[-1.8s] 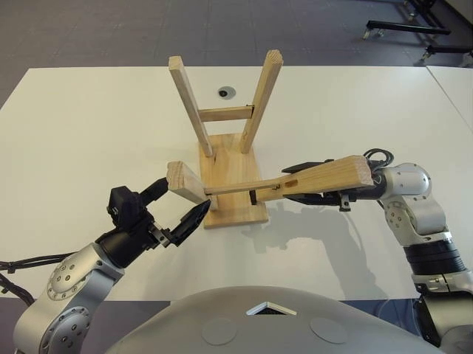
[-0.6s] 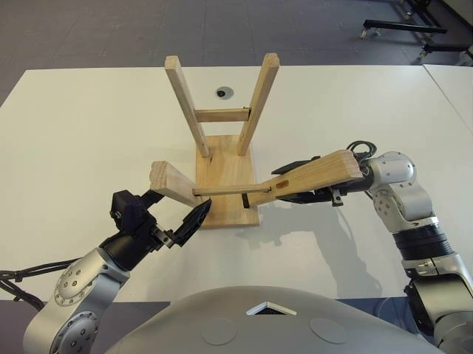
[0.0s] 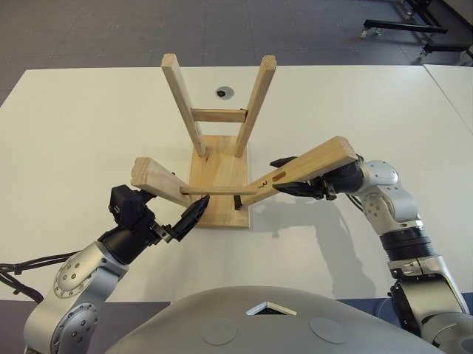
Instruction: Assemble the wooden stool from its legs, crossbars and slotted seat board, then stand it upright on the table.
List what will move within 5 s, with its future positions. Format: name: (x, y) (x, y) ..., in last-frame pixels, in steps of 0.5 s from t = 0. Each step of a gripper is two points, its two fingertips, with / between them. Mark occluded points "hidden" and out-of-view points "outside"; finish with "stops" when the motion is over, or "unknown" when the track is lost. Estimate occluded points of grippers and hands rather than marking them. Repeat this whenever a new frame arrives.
partly assembled wooden stool: (209, 154) (223, 148) (220, 147) (216, 146) (215, 146) (215, 147) (215, 147) (215, 147) (214, 146) (219, 144) (247, 155)
wooden leg with black-taped tenon: (301, 170) (384, 148) (367, 133) (349, 118) (329, 151) (316, 188) (316, 184) (301, 193) (291, 197) (297, 182) (332, 185)
left gripper: (169, 179)/(209, 195) (167, 162)/(203, 187) (165, 160)/(202, 180) (162, 158)/(200, 174) (159, 158)/(199, 173) (159, 162)/(200, 176) (164, 167)/(203, 182) (167, 172)/(205, 187) stops
right gripper: (269, 164)/(272, 186) (344, 142)/(347, 166) (330, 120)/(328, 146) (315, 99)/(308, 126) (297, 133)/(291, 159) (284, 174)/(281, 199) (281, 170)/(278, 195) (271, 178)/(268, 202) (261, 179)/(258, 204) (265, 171)/(264, 196) (294, 179)/(296, 205)

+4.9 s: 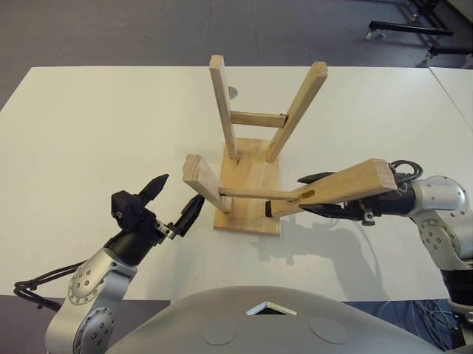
partly assembled wooden stool: (249, 156) (238, 151) (228, 146) (223, 142) (219, 132) (225, 131) (236, 175) (225, 151) (225, 151) (218, 145) (228, 146)
wooden leg with black-taped tenon: (335, 187) (319, 181) (304, 175) (298, 172) (293, 168) (304, 167) (334, 206) (309, 177) (308, 184) (308, 147) (319, 162)
left gripper: (169, 174)/(206, 190) (158, 172)/(195, 187) (147, 170)/(185, 184) (146, 169)/(184, 182) (157, 166)/(193, 181) (166, 162)/(200, 179) (164, 159)/(198, 178) (154, 157)/(189, 177) (155, 156)/(190, 176) (161, 158)/(196, 174) (164, 154)/(197, 173)
right gripper: (297, 180)/(299, 206) (284, 175)/(284, 200) (270, 169)/(269, 194) (267, 166)/(265, 190) (265, 159)/(261, 181) (277, 157)/(275, 179) (294, 198)/(297, 224) (274, 171)/(275, 195) (275, 175)/(274, 200) (264, 143)/(261, 176) (284, 150)/(283, 184)

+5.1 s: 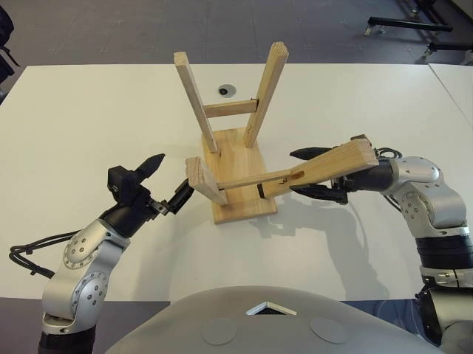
partly assembled wooden stool: (231, 147) (231, 147) (231, 147) (231, 147) (226, 142) (221, 140) (217, 140) (206, 140) (176, 156) (159, 168) (154, 173)
wooden leg with black-taped tenon: (322, 167) (322, 168) (322, 168) (322, 168) (314, 171) (306, 168) (301, 164) (291, 154) (270, 152) (259, 157) (255, 167)
left gripper: (165, 153)/(197, 173) (164, 151)/(196, 172) (163, 149)/(194, 170) (163, 148)/(193, 169) (160, 145)/(190, 168) (158, 143)/(188, 166) (156, 141)/(187, 164) (152, 139)/(185, 158) (159, 139)/(192, 159) (164, 148)/(196, 168) (165, 161)/(196, 182)
right gripper: (290, 154)/(289, 187) (310, 127)/(317, 157) (330, 100)/(345, 127) (350, 73)/(373, 97) (331, 100)/(345, 133) (316, 96)/(325, 130) (307, 86)/(313, 122) (299, 60)/(294, 97) (281, 45)/(269, 82) (280, 64)/(270, 100) (291, 102)/(289, 138)

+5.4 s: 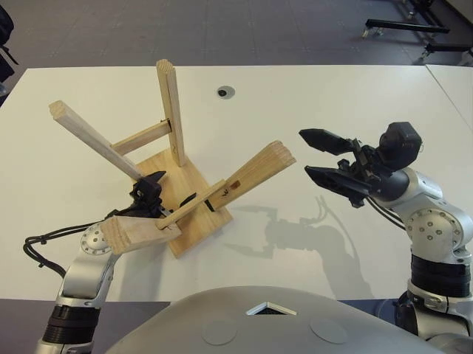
partly assembled wooden stool: (151, 177) (151, 178) (151, 182) (151, 184) (152, 184) (150, 184) (149, 184) (140, 181) (134, 182) (127, 187) (122, 189)
wooden leg with black-taped tenon: (253, 174) (253, 175) (254, 181) (253, 183) (251, 181) (252, 183) (253, 185) (243, 187) (236, 187) (230, 188) (223, 189)
left gripper: (166, 171)/(197, 193) (168, 173)/(198, 195) (169, 177)/(198, 200) (169, 180)/(199, 203) (171, 179)/(200, 203) (170, 177)/(199, 200) (169, 175)/(198, 197) (164, 167)/(194, 189) (163, 170)/(193, 192) stops
right gripper: (299, 132)/(305, 167) (272, 140)/(272, 176) (273, 148)/(277, 185) (266, 146)/(272, 185) (242, 138)/(244, 178) (255, 120)/(256, 160) (268, 103)/(268, 141) (257, 105)/(256, 148) (248, 103)/(244, 145) (243, 104)/(238, 146) (232, 103)/(226, 147)

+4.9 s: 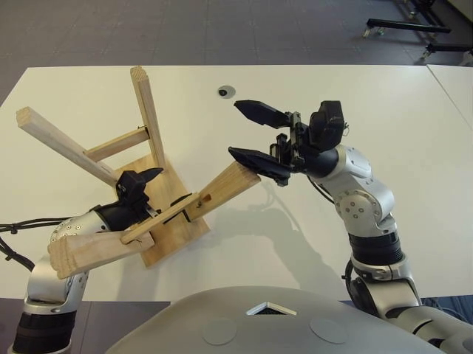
partly assembled wooden stool: (123, 189) (121, 189) (120, 190) (120, 192) (122, 192) (128, 197) (130, 206) stops
wooden leg with black-taped tenon: (224, 190) (218, 188) (211, 192) (203, 198) (206, 199) (219, 192) (222, 186) (219, 179) stops
left gripper: (163, 169)/(192, 193) (163, 166)/(192, 193) (163, 166)/(191, 193) (164, 167)/(190, 195) (167, 163)/(195, 189) (173, 156)/(205, 178) (169, 151)/(205, 170) (156, 142)/(197, 157) (143, 133)/(190, 156) (152, 150)/(187, 179) (163, 155)/(194, 189)
right gripper: (234, 104)/(228, 148) (225, 98)/(218, 144) (211, 102)/(204, 150) (195, 108)/(189, 159) (196, 109)/(193, 160) (212, 104)/(216, 153) (221, 84)/(230, 132) (236, 53)/(245, 98) (234, 90)/(242, 128) (222, 103)/(231, 141) (217, 105)/(228, 144)

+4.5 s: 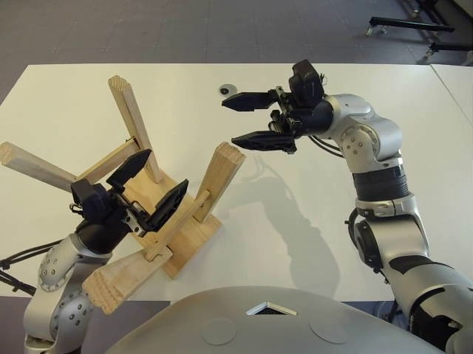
left gripper: (152, 150)/(187, 179) (163, 155)/(194, 189) (175, 161)/(202, 200) (183, 164)/(206, 205) (183, 164)/(207, 204) (183, 163)/(208, 204) (184, 162)/(208, 202) (183, 161)/(208, 201) (150, 131)/(184, 173) (81, 146)/(127, 187) (48, 178)/(99, 211)
right gripper: (222, 103)/(231, 141) (217, 105)/(228, 144) (213, 107)/(225, 147) (210, 104)/(224, 145) (210, 92)/(225, 133) (209, 80)/(225, 122) (223, 107)/(234, 143) (217, 120)/(235, 158) (217, 118)/(232, 157) (228, 114)/(236, 152) (236, 113)/(239, 149)

